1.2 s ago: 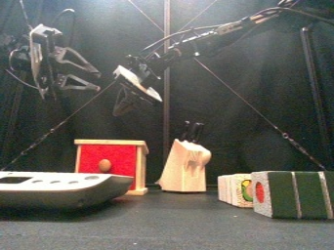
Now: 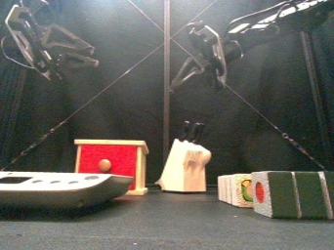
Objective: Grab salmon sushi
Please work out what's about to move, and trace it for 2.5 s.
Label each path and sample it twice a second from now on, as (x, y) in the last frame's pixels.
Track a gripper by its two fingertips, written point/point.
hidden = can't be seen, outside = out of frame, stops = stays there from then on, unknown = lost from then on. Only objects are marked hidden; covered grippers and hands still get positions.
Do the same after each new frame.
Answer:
robot's left gripper: (92, 63)/(83, 44) (91, 56)/(80, 37) (89, 53)/(77, 33) (87, 58)/(76, 38) (87, 60)/(76, 40) (86, 63)/(75, 43)
robot's right gripper: (175, 84)/(175, 85) (219, 70)/(219, 71) (266, 103)/(278, 116) (272, 147)/(299, 156) (270, 165)/(298, 170) (269, 174)/(297, 177)

